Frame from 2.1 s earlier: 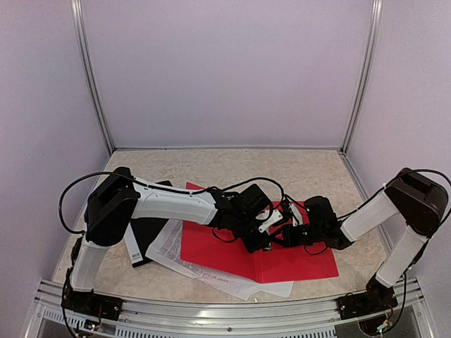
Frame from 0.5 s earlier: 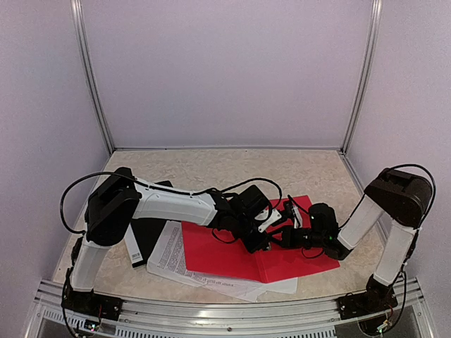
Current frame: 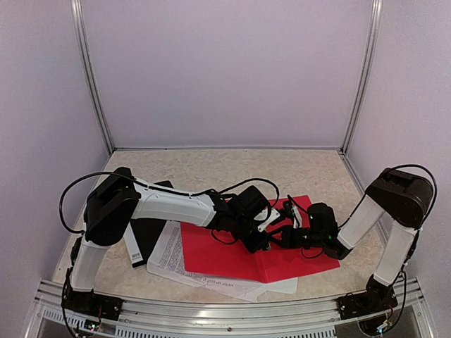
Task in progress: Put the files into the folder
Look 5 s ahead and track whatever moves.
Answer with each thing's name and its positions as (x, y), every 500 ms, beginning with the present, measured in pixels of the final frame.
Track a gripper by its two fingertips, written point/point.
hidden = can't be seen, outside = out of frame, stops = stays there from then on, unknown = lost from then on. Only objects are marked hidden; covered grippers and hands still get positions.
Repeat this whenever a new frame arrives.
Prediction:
red folder: (255, 235) (254, 234) (254, 232) (252, 232) (243, 233) (234, 224) stops
blank white sheet: (245, 261) (245, 259) (242, 258) (243, 256) (244, 250) (238, 244) stops
robot's left gripper: (266, 247)/(266, 247) (266, 244)/(266, 245) (266, 240)/(266, 240) (265, 233)/(265, 233) (254, 223)/(254, 223) (245, 214)/(245, 215) (228, 203)/(229, 203) (209, 200)/(217, 202) (177, 198)/(205, 198) (147, 245)/(172, 232) (163, 246)/(183, 231)

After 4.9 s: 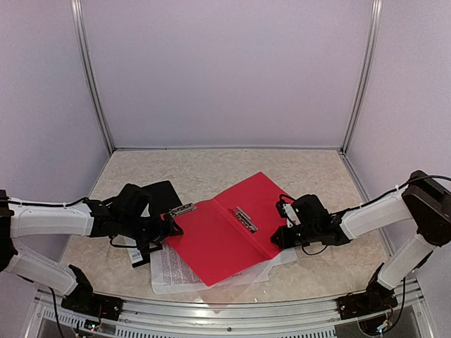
red folder: (231, 225) (231, 224) (226, 218) (224, 202) (219, 183) (217, 191) (214, 194) (211, 196) (212, 200) (210, 205) (209, 205)
blank white sheet: (238, 244) (238, 244) (231, 242) (223, 238) (223, 238) (218, 239) (216, 239) stops
printed sheet with dense text: (199, 259) (199, 259) (190, 254) (182, 252) (182, 251) (176, 250) (174, 250) stops
robot's left gripper: (162, 246)/(182, 231) (169, 236)/(180, 225) (172, 198)/(172, 198) (176, 167)/(176, 166) (175, 148)/(175, 147) (173, 157)/(173, 157) (169, 163)/(169, 162) (166, 162)/(167, 161) (155, 165)/(159, 159) (152, 182)/(152, 182) (150, 181)/(150, 181)
robot's right gripper: (271, 239)/(272, 239) (269, 240)/(270, 239) (268, 230)/(274, 229) (275, 241)/(285, 239) (264, 241)/(276, 238) (254, 243)/(263, 241) (264, 244)/(264, 244) (268, 247)/(271, 247) (247, 253)/(262, 247) (238, 258)/(260, 247) (243, 257)/(253, 252)

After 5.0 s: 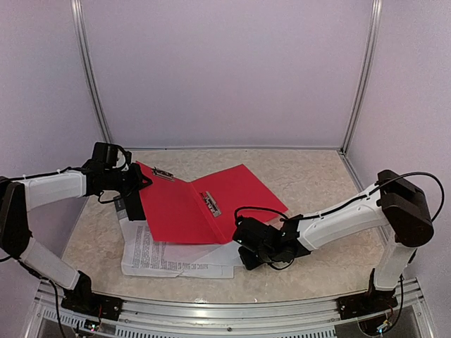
red folder: (209, 205) (207, 205) (206, 205) (205, 205) (208, 208) (210, 207) (209, 207) (213, 211) (217, 214) stops
blank white sheet: (214, 239) (221, 247) (229, 253) (246, 250) (250, 251) (259, 244) (295, 214) (310, 176) (276, 166) (275, 168) (281, 170)
printed sheet with dense text: (171, 249) (185, 261) (200, 272) (217, 273) (218, 274) (220, 275) (219, 273) (221, 277) (223, 282) stops
robot's left gripper: (150, 181)/(150, 181) (149, 181)/(150, 181) (148, 180)/(149, 180) (149, 180)/(149, 180) (152, 181)/(152, 181) (154, 182)/(155, 182) (154, 177)/(154, 177) (159, 177)/(159, 177) (165, 177)/(165, 177) stops
robot's right gripper: (244, 257)/(253, 252) (255, 255)/(255, 255) (275, 251)/(275, 251) (295, 245)/(295, 245) (296, 242)/(298, 241) (305, 235)/(305, 235) (325, 222)/(325, 222) (324, 187)/(324, 187) (301, 165)/(301, 165) (294, 214)/(294, 214) (302, 189)/(302, 189)

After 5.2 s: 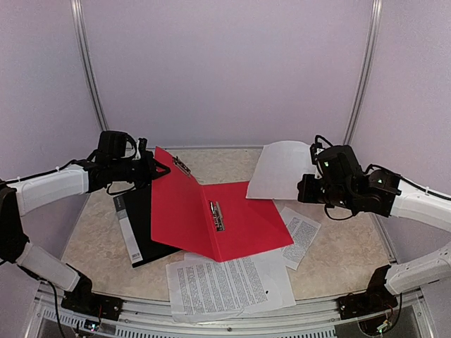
red folder: (215, 213) (210, 219) (209, 225) (213, 227) (219, 225) stops
blank white sheet: (283, 171) (287, 178) (278, 196) (261, 218) (270, 215) (276, 212) (262, 217) (256, 217) (261, 219) stops
printed sheet with dense text: (221, 285) (221, 286) (225, 285) (237, 277) (246, 272) (247, 272) (247, 272) (248, 271) stops
printed sheet with short paragraphs: (266, 230) (266, 231) (267, 231) (268, 229) hidden hidden (282, 230) stops
robot's left gripper: (169, 170)/(169, 170) (165, 150)/(165, 150) (156, 181)/(157, 180) (160, 187)/(160, 186) (163, 188)/(163, 188) (163, 188)/(163, 188) (163, 188)/(163, 188) stops
robot's right gripper: (299, 185)/(299, 185) (296, 186)/(296, 186) (289, 201)/(289, 201) (277, 232)/(277, 232) (290, 238)/(290, 238) (296, 236)/(296, 236) (270, 243)/(277, 245) (266, 228)/(290, 230) (283, 205)/(307, 204) (277, 210)/(296, 207) (279, 216)/(295, 213)

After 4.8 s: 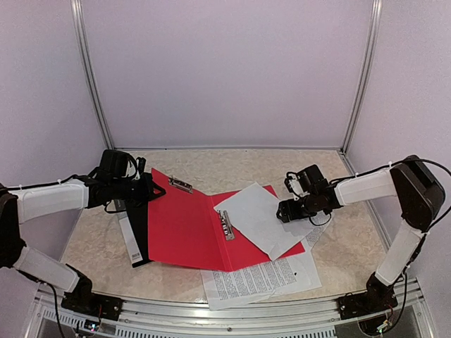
robot's right gripper: (278, 215)/(296, 211) (277, 218)/(292, 216) (277, 226)/(291, 223) (276, 231)/(289, 227) (275, 229)/(289, 224) (270, 222)/(286, 215) (258, 221)/(273, 214) (250, 227)/(264, 220) (249, 230)/(262, 222) (244, 225)/(259, 215) (243, 222)/(258, 213)

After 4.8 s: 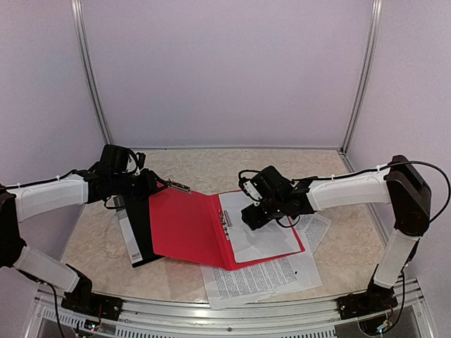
robot's left gripper: (159, 190)/(167, 185) (157, 191)/(166, 186) (142, 196)/(157, 189) (157, 142)/(172, 131) (198, 199)/(209, 191) (212, 210)/(219, 203) (215, 207)/(219, 202) (216, 206)/(219, 202) (217, 204)/(218, 204) stops
robot's right gripper: (243, 219)/(258, 210) (243, 231)/(256, 221) (240, 229)/(254, 221) stops

